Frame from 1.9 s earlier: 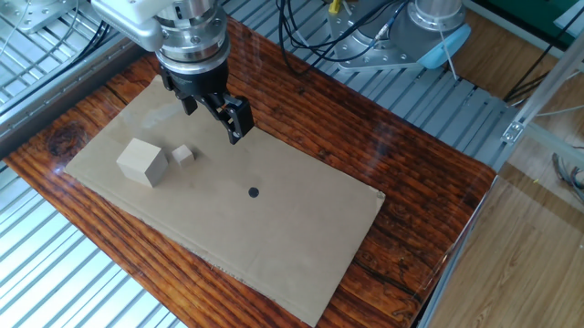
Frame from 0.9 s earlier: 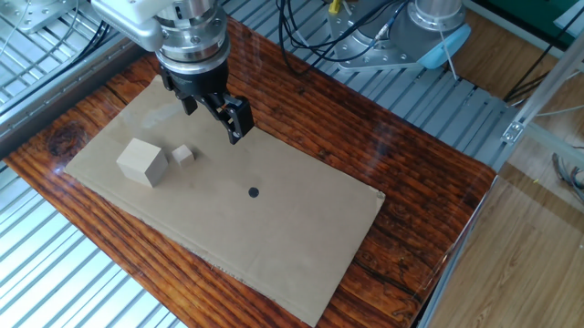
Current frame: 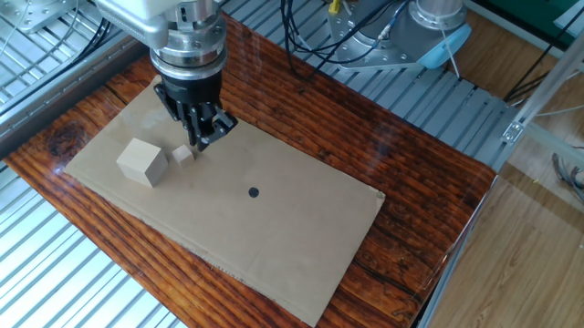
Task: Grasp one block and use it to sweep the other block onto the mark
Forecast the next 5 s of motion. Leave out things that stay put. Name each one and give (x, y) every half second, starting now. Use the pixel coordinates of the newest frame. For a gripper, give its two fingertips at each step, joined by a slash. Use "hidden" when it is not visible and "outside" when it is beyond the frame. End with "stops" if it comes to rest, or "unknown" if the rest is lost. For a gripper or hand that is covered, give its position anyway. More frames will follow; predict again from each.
gripper: (199, 142)/(199, 141) (194, 134)/(193, 134) (197, 123)/(196, 123) (191, 125)/(190, 125) (202, 122)/(201, 122) (209, 131)/(189, 121) (198, 130)/(165, 118) (184, 131)/(141, 118) (180, 140)/(139, 131) (178, 135)/(136, 123) (173, 135)/(130, 119)

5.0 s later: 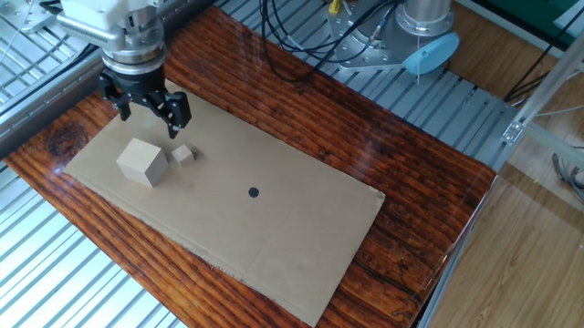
gripper: (174, 134)/(131, 119) (172, 141)/(129, 125) (170, 147)/(129, 128) (153, 152)/(112, 134) (151, 156)/(110, 139) (159, 157)/(120, 142) (160, 164)/(121, 149) (160, 170)/(125, 158) (160, 171)/(129, 160) stops

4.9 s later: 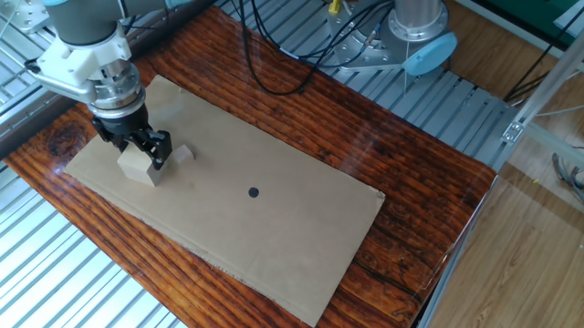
large wooden block: (143, 160) (146, 158) (148, 155) (153, 151) (159, 147) (158, 145) (154, 144) (154, 143) (155, 143) (157, 145) (161, 149)
gripper: (160, 167)/(132, 158) (163, 163)/(136, 155) (163, 158)/(142, 151) (167, 154)/(145, 148) (174, 148)/(153, 143) (174, 147)/(155, 141) (169, 146)/(150, 141) (167, 146)/(148, 140) (169, 145)/(151, 139) (172, 146)/(154, 141) (175, 149)/(157, 143)

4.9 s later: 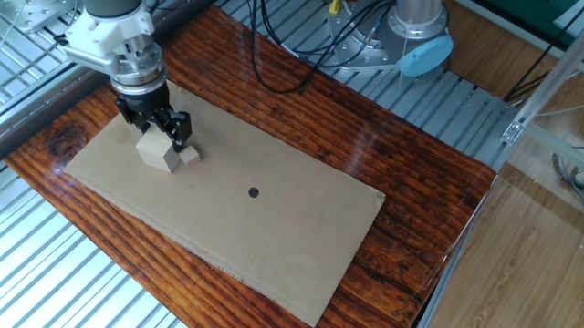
large wooden block: (161, 149) (164, 151) (167, 153) (170, 156) (176, 150) (183, 151) (188, 145) (186, 139) (188, 143) (190, 146) (191, 148)
small wooden block: (190, 157) (193, 158) (196, 159) (199, 159) (202, 160) (209, 162) (216, 162) stops
gripper: (175, 149)/(158, 143) (181, 155)/(163, 148) (184, 157)/(166, 150) (185, 156)/(166, 149) (193, 152)/(173, 145) (201, 154)/(182, 147) (203, 145)/(184, 138) (201, 139)/(181, 132) (203, 144)/(183, 137) (205, 147)/(185, 140) (207, 149)/(187, 142)

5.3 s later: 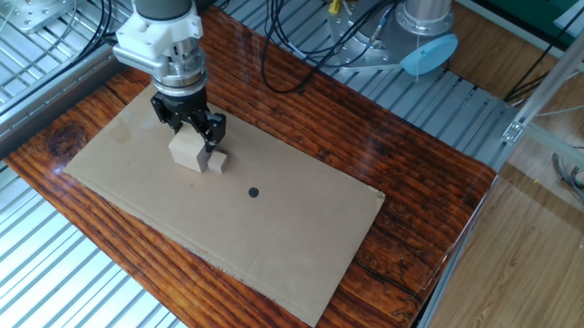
large wooden block: (192, 149) (196, 151) (201, 154) (203, 158) (207, 162) (210, 166) (214, 171) (218, 176) (220, 180) (221, 183) (221, 185)
small wooden block: (218, 162) (220, 164) (224, 167) (228, 169) (232, 174) (235, 177) (240, 181) (245, 186) (248, 189) stops
gripper: (207, 149)/(188, 142) (210, 151)/(191, 144) (215, 155)/(196, 147) (219, 159)/(200, 150) (222, 163)/(204, 154) (226, 167)/(207, 157) (231, 174)/(212, 163) (235, 179)/(216, 168) (236, 182)/(218, 171) (238, 185)/(220, 174) (240, 188)/(216, 173)

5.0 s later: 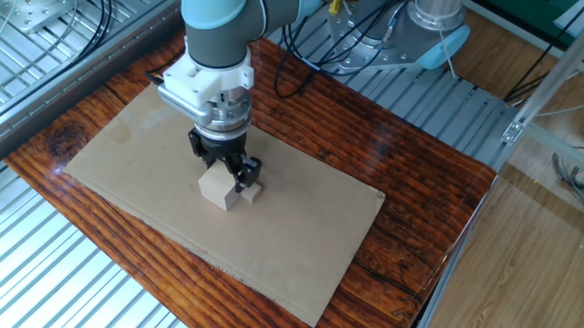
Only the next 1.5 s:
gripper: (239, 188)/(215, 173) (241, 187)/(208, 167) (243, 188)/(206, 167) (236, 183)/(201, 166)

